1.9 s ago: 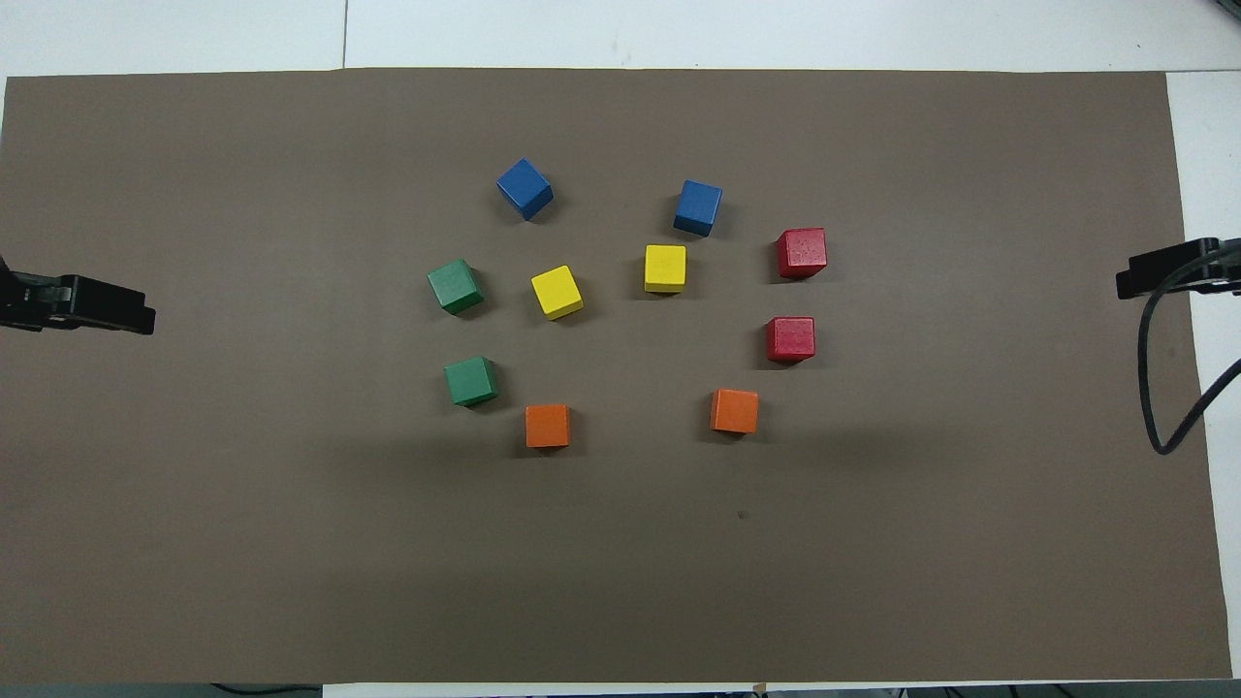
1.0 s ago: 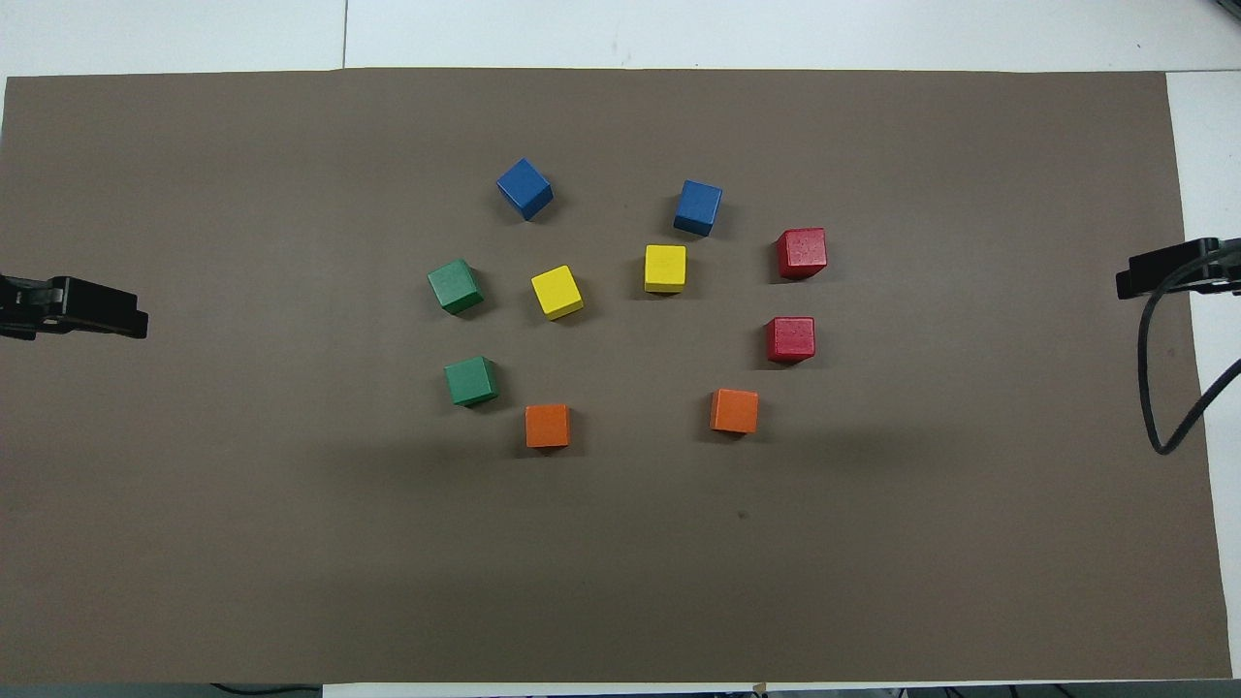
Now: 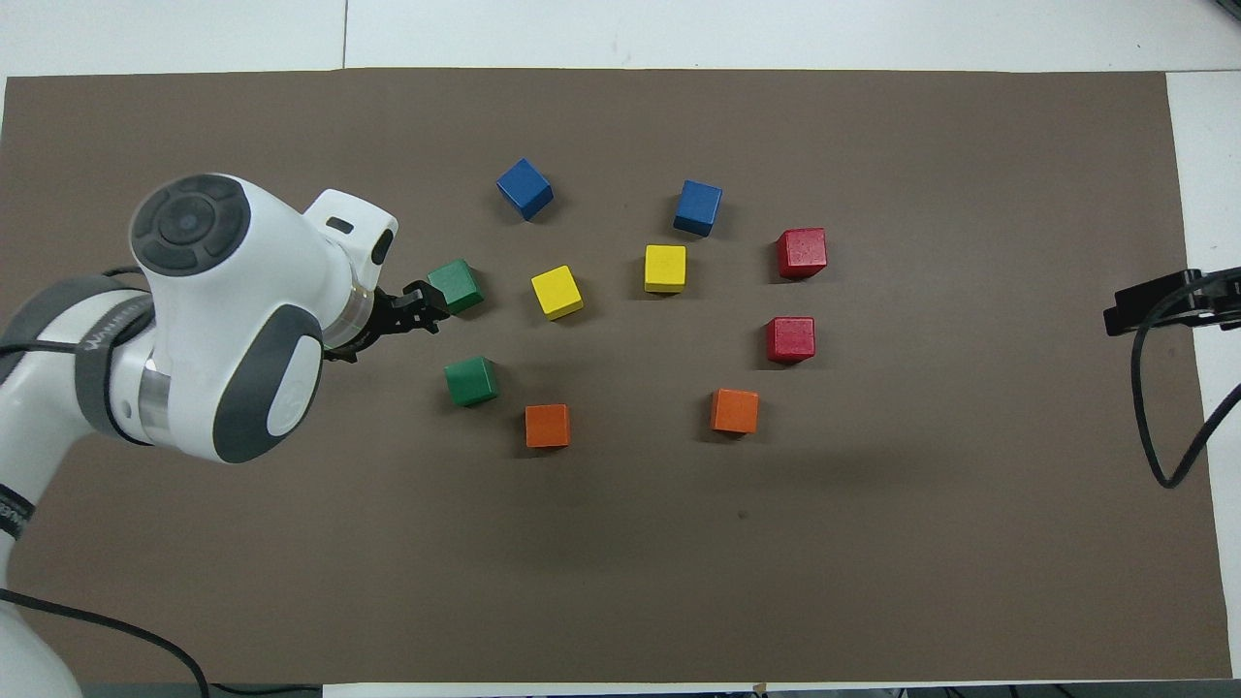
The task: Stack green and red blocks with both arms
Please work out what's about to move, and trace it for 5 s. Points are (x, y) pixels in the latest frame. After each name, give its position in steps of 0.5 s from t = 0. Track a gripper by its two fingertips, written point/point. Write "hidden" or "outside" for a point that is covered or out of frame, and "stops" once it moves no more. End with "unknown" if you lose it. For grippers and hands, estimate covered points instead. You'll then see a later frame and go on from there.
green block: (469, 382) (469, 382) (469, 382) (469, 382) (461, 378) (408, 360) (297, 336) (231, 320) (244, 324) (246, 326) hidden
robot's left gripper: (426, 321)/(352, 348) (459, 340)/(392, 370) (502, 355)/(438, 381) (499, 354)/(434, 379) (491, 363)/(444, 382) (412, 335)/(372, 350) (244, 318)/(200, 324) (250, 307)/(209, 312) (257, 310)/(218, 317) (268, 311)/(214, 321) (286, 265)/(215, 285)
robot's right gripper: (1222, 317)/(1115, 323) (1144, 324)/(1040, 330) (1099, 364)/(998, 356) (927, 345)/(841, 335) (882, 320)/(807, 306) (801, 335)/(734, 317) (801, 340)/(733, 325) (812, 342)/(744, 330) (815, 346)/(747, 339) (837, 343)/(766, 336) (832, 351)/(763, 344)

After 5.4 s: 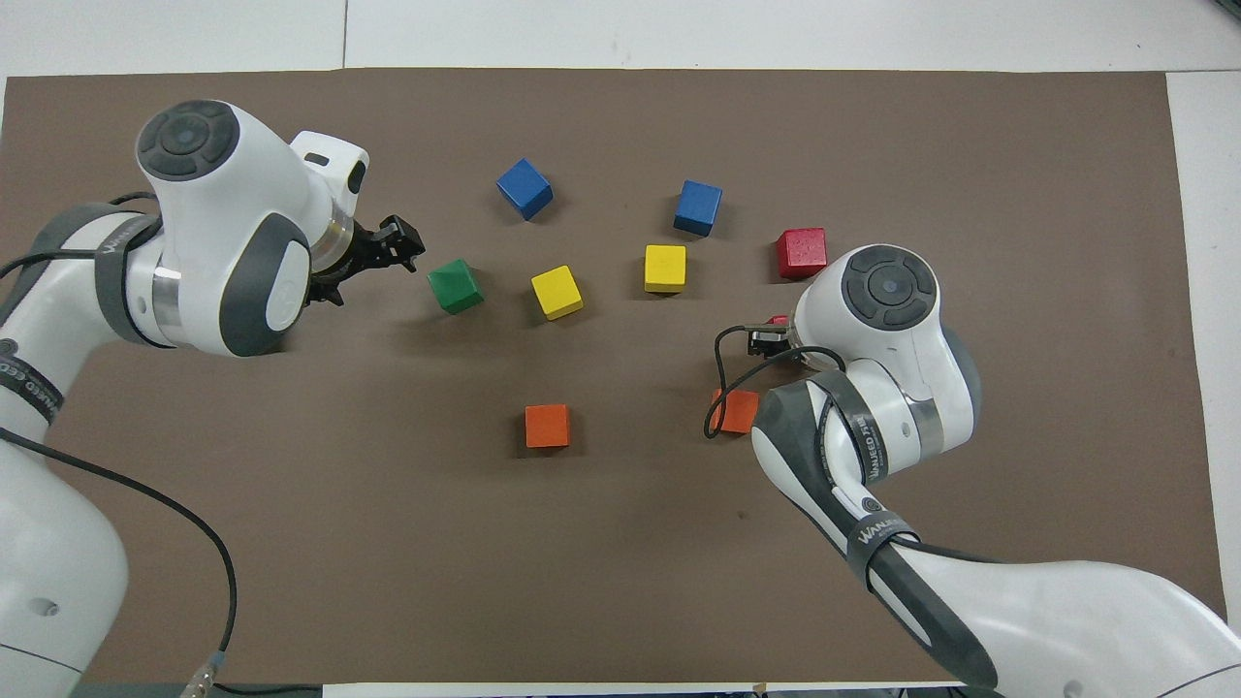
green block: (456, 287) (456, 287) (456, 287) (456, 287) (414, 289) (281, 300) (205, 312) (212, 315) (215, 319) stops
red block: (791, 339) (791, 339) (850, 315) (905, 294) (912, 302) (917, 306) (919, 308) (919, 308) hidden hidden (919, 308)
robot's left gripper: (406, 261)/(340, 293) (461, 261)/(400, 297) (472, 255)/(413, 288) (480, 264)/(425, 294) (456, 277)/(421, 295) (283, 288)/(236, 296) (203, 307)/(160, 310) (230, 305)/(188, 311) (235, 313)/(193, 319) (239, 315)/(197, 322) (250, 311)/(180, 324)
robot's right gripper: (819, 355)/(769, 350) (816, 353)/(775, 349) (837, 342)/(795, 341) (932, 310)/(888, 312) (940, 317)/(898, 317) (941, 322)/(899, 322) (943, 323)/(899, 323) (934, 306)/(858, 300) (892, 261)/(817, 252) (851, 249)/(781, 239) (834, 250)/(766, 239)

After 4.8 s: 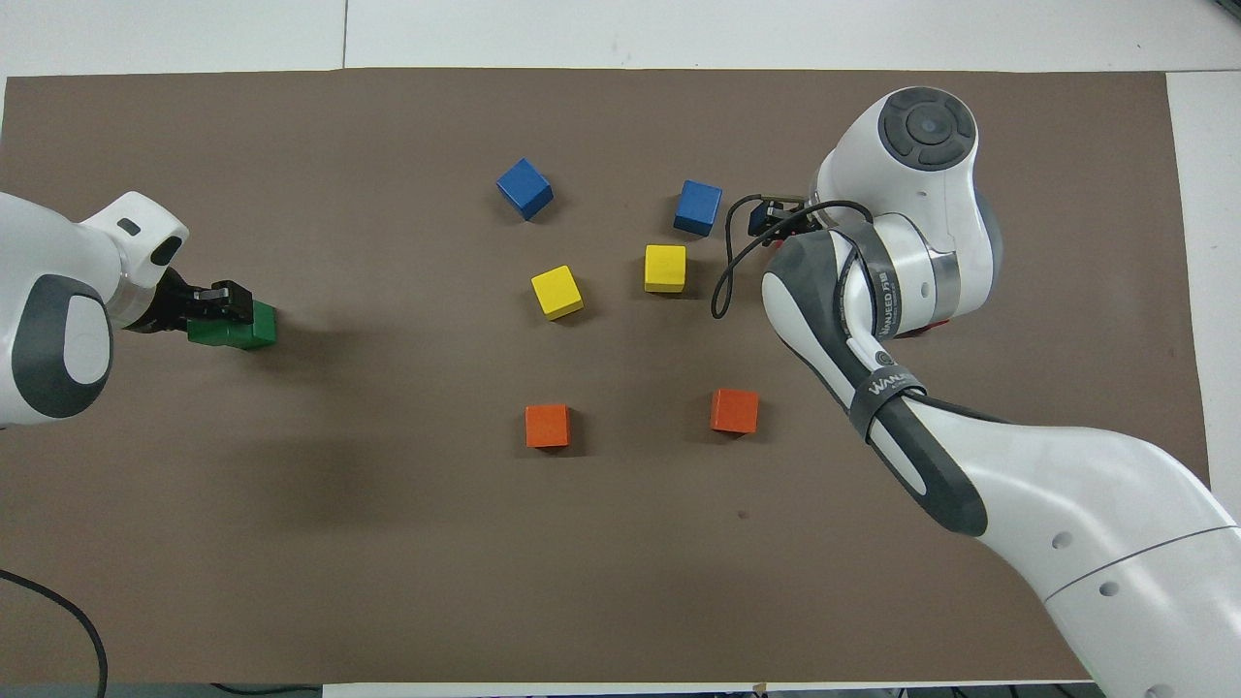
red block: (803, 252) hidden hidden hidden (909, 287) (938, 301) stops
robot's left gripper: (242, 312)/(193, 321) (246, 310)/(174, 323) (193, 311)/(108, 324) (154, 335)/(56, 348) (152, 315)/(50, 325) (163, 318)/(62, 327) (166, 329)/(65, 338) stops
robot's right gripper: (837, 249)/(768, 238) (832, 249)/(766, 240) (827, 253)/(772, 246) (826, 263)/(788, 261) (938, 285)/(895, 290) (945, 300)/(905, 307) (952, 297)/(912, 305) (955, 287)/(914, 294) (956, 292)/(915, 298) (973, 298)/(909, 306) (980, 296)/(908, 306)

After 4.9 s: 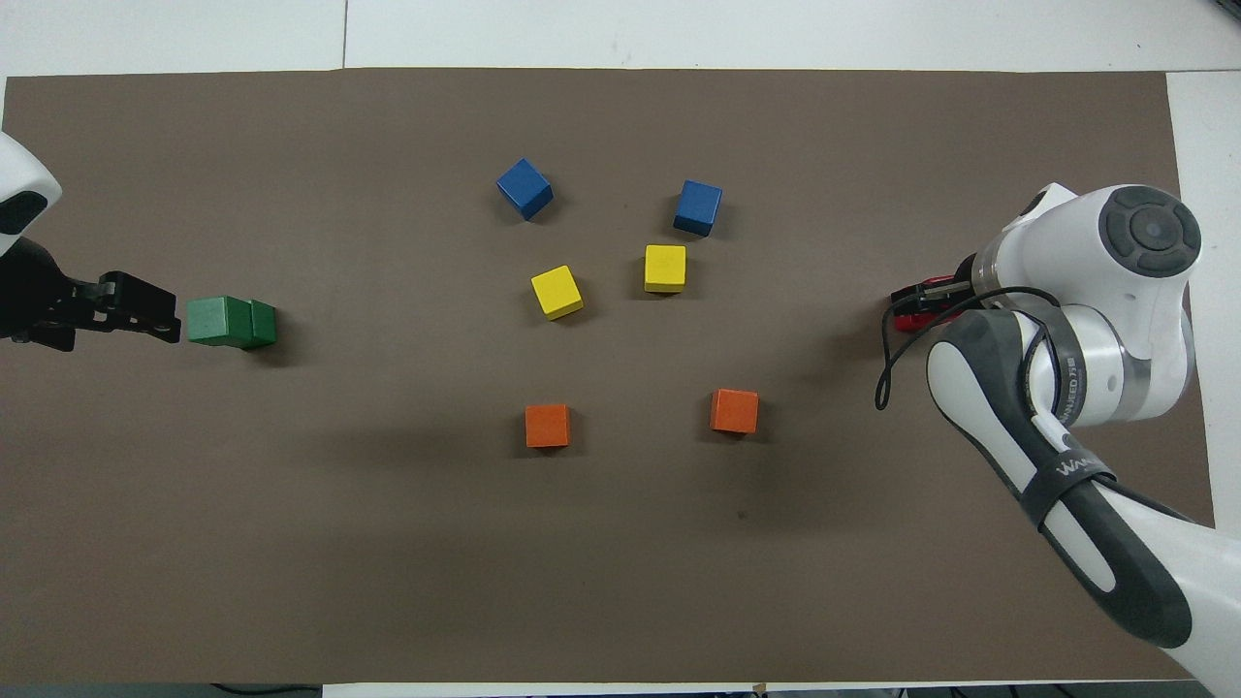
robot's left gripper: (167, 329)/(66, 338) (162, 317)/(61, 326) (160, 299)/(59, 308) stops
robot's right gripper: (976, 296)/(904, 306) (1033, 269)/(949, 279) (1115, 259)/(1015, 270) (1157, 281)/(1050, 292) (1155, 282)/(1048, 293) (1168, 283)/(1060, 292) (1159, 284)/(1054, 292) (1159, 284)/(1053, 292) (1167, 285)/(1061, 293) (1165, 296)/(1060, 304) (1165, 297)/(1060, 305)

